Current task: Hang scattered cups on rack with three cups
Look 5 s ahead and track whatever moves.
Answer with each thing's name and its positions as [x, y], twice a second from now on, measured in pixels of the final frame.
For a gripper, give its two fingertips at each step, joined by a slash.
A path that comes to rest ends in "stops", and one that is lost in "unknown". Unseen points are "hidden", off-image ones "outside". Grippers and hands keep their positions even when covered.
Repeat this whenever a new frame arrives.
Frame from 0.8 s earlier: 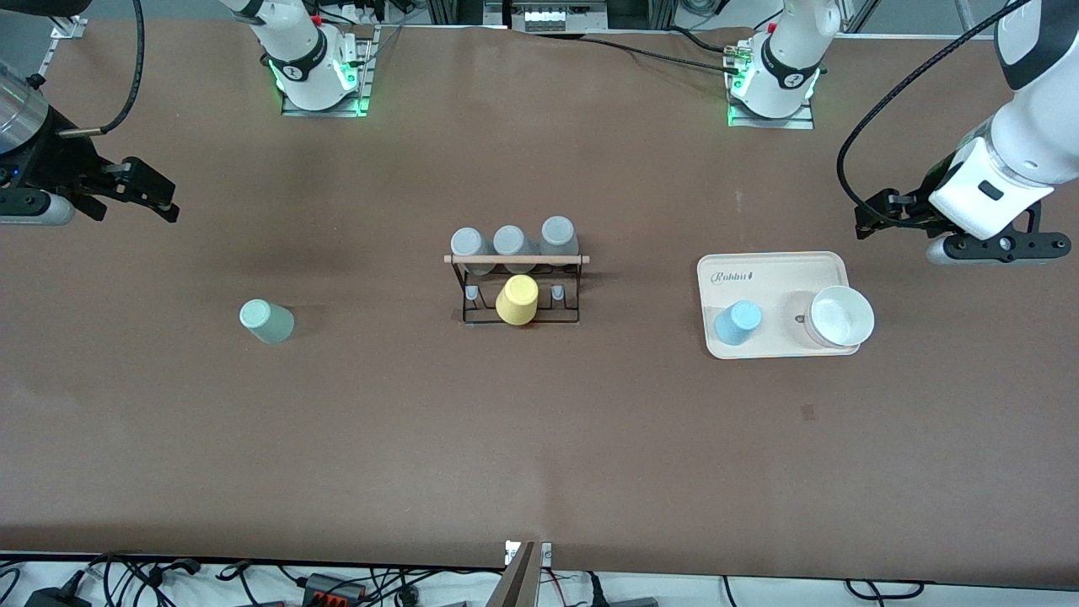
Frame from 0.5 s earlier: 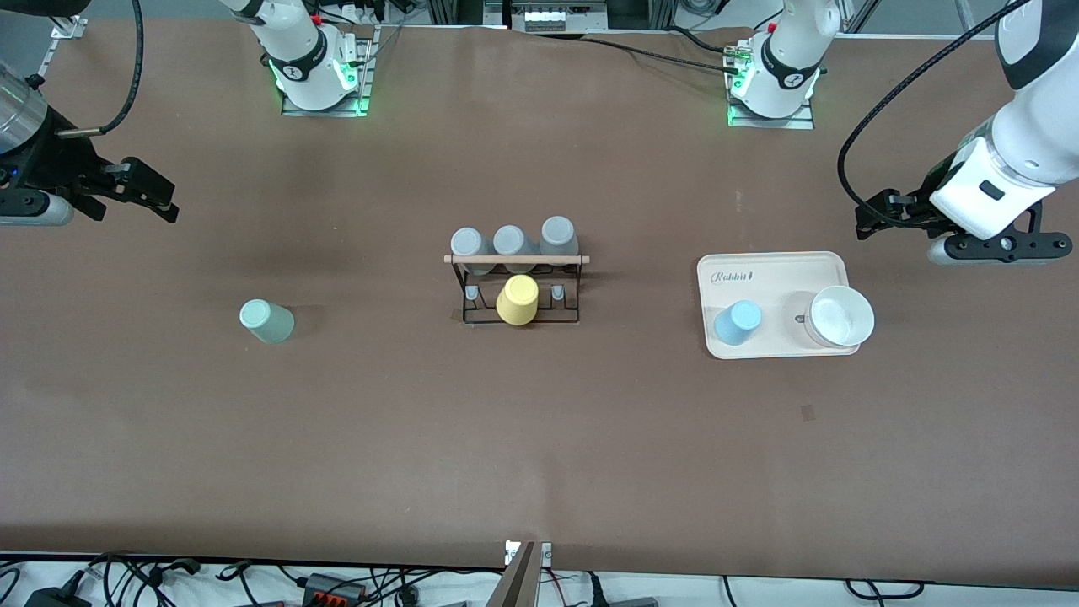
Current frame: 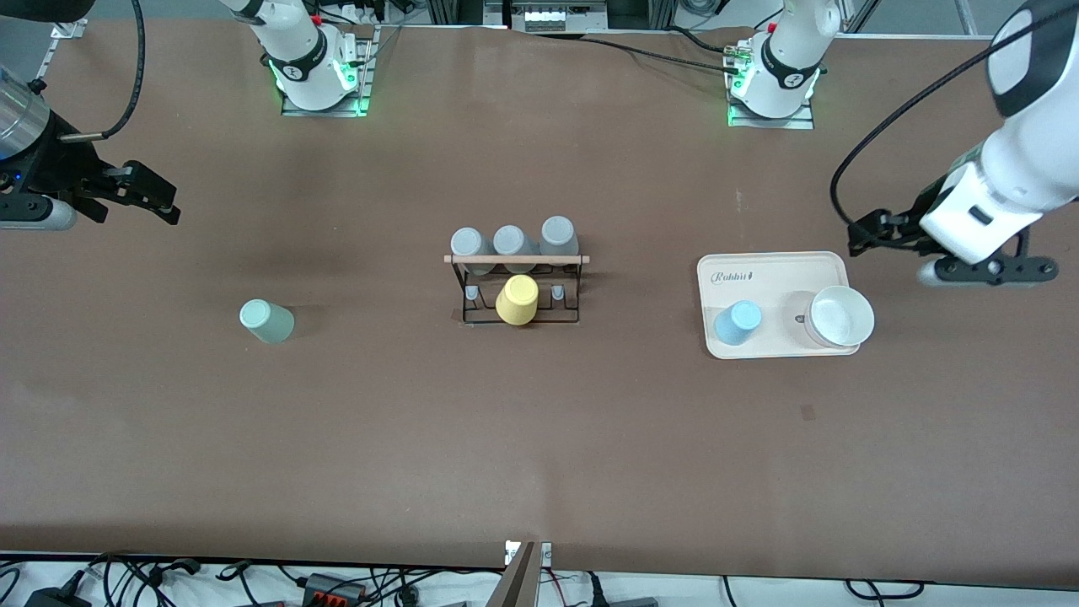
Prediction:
light blue cup: [737, 322] [737, 322] [737, 322] [737, 322] [737, 322] [735, 316] [693, 300] [617, 290] [574, 297] [564, 295] [561, 298]
robot's left gripper: [851, 251]/[914, 251] [775, 302]/[828, 306] [728, 313]/[774, 319] [728, 313]/[774, 320] [719, 316]/[759, 322] [723, 314]/[754, 319] [684, 297]/[720, 298] [596, 290]/[628, 277] [565, 300]/[595, 285] [552, 290]/[583, 278] [552, 295]/[584, 283]
robot's right gripper: [107, 217]/[173, 219] [108, 218]/[174, 220] [115, 224]/[179, 226] [115, 224]/[179, 226] [115, 224]/[179, 226] [115, 224]/[179, 226] [114, 224]/[179, 226] [138, 247]/[198, 249] [180, 304]/[231, 306] [215, 312]/[260, 314] [230, 311]/[274, 312]

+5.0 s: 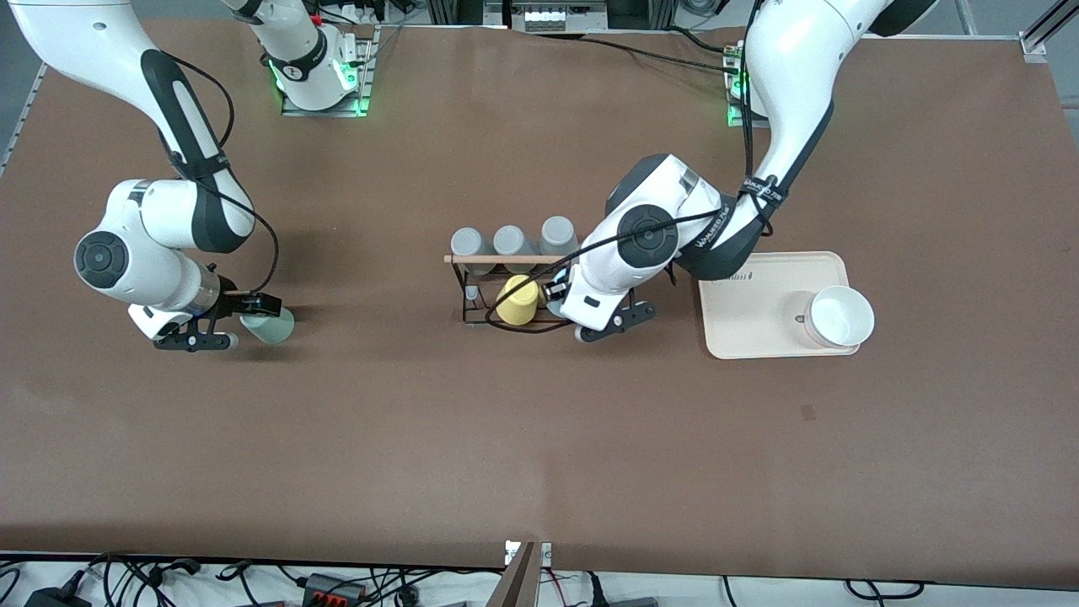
pale green cup: [266, 320] [266, 320] [276, 330] [326, 322] [408, 304] [457, 301] [473, 303] stops
robot's left gripper: [552, 295]/[584, 283] [621, 325]/[666, 301] [809, 282]/[869, 274] [811, 247]/[875, 241] [831, 246]/[896, 244] [838, 247]/[904, 245] stops
robot's right gripper: [230, 311]/[274, 312] [242, 312]/[272, 312] [249, 321]/[280, 319] [297, 307]/[333, 308] [391, 281]/[427, 285] [441, 277]/[475, 283] [453, 285]/[486, 290] [453, 291]/[485, 296] [448, 292]/[491, 298] [434, 294]/[486, 300] [305, 306]/[360, 321]

